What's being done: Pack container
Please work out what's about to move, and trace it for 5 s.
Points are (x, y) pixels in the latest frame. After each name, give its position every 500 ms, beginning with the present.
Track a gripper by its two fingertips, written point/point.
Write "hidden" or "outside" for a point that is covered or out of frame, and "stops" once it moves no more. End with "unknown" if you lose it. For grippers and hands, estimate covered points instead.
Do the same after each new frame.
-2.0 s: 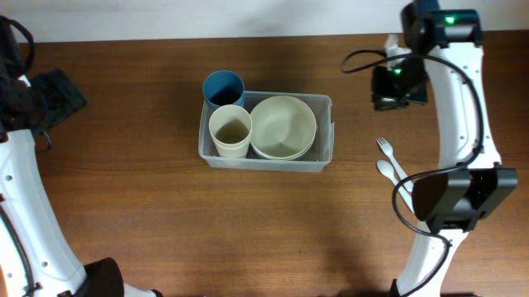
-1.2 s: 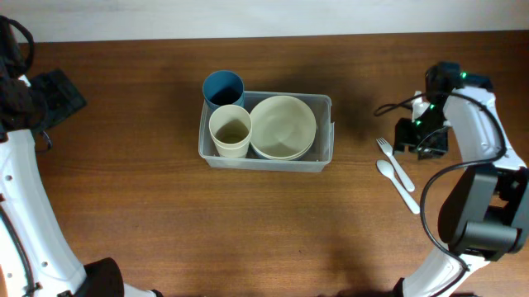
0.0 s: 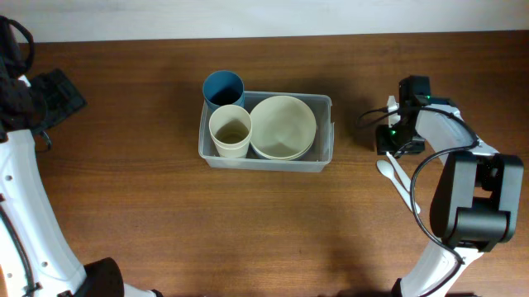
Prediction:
white plastic fork: (396, 164) (398, 163) (398, 164) (399, 157) (400, 149) (377, 133) (340, 120) (318, 140) (316, 142) stops
robot's right gripper: (379, 150)/(398, 150) (384, 149)/(401, 148) (385, 150)/(394, 150) (386, 150)/(393, 150) (390, 142)/(396, 142) (373, 114)/(379, 115) (336, 94)/(338, 95) (322, 93)/(328, 95) (349, 101)/(358, 105) (396, 143)/(414, 147) (387, 185)/(404, 189)

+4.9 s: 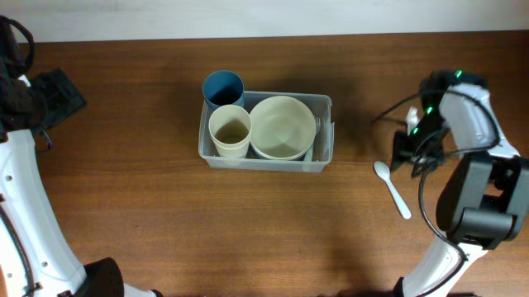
white plastic spoon: (391, 187) (391, 187) (390, 188) (389, 189) (386, 189) (370, 164) (353, 152) (353, 152) (353, 152) (353, 152) (360, 148)
robot's right gripper: (391, 173)/(408, 177) (377, 189)/(396, 193) (370, 173)/(389, 174) (374, 173)/(385, 173) (373, 171)/(384, 172) (367, 137)/(377, 138) (360, 111)/(370, 113) (361, 142)/(371, 143) (362, 169)/(374, 169) (358, 175)/(370, 175) (365, 172)/(372, 172)

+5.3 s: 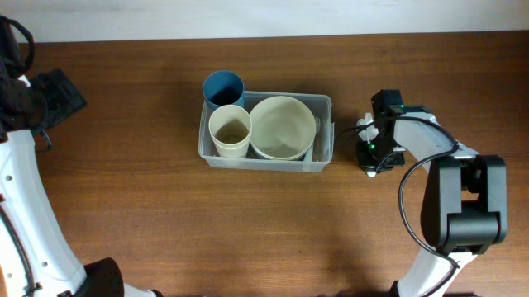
white plastic spoon: (366, 144) (367, 144) (366, 123) (342, 106) (311, 110) (314, 113) (318, 116) (319, 121) (318, 129) (317, 136) (317, 139)
robot's right gripper: (367, 169)/(371, 169) (368, 168)/(371, 168) (368, 145)/(371, 145) (345, 129)/(347, 129) (312, 133)/(315, 133) (327, 131)/(330, 132) (321, 140)/(324, 140) (317, 141)/(321, 141) (313, 140)/(325, 141) (335, 114)/(357, 119) (410, 107)/(454, 125)

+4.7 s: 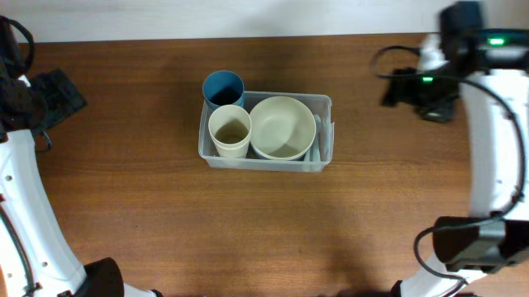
robot's left gripper: (17, 134)/(68, 102) (17, 134)/(68, 101) (17, 134)/(68, 101) (17, 134)/(68, 101) (17, 134)/(68, 101) (17, 134)/(68, 101) (17, 134)/(68, 102) (17, 134)/(68, 101) (17, 134)/(68, 101) (17, 134)/(68, 101) (13, 124)/(64, 92)
robot's right gripper: (382, 104)/(416, 116) (410, 107)/(455, 125) (412, 109)/(457, 124) (392, 90)/(442, 92) (378, 158)/(427, 153) (368, 176)/(414, 167) (359, 184)/(402, 174) (360, 183)/(403, 174) (358, 187)/(400, 177) stops

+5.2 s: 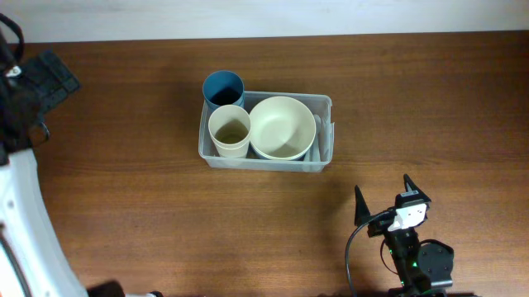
robot's left gripper: (8, 106)/(58, 72) (63, 80)/(114, 56) (106, 146)/(150, 134) (109, 178)/(152, 169) (115, 189)/(155, 177) (123, 193)/(166, 185) stops

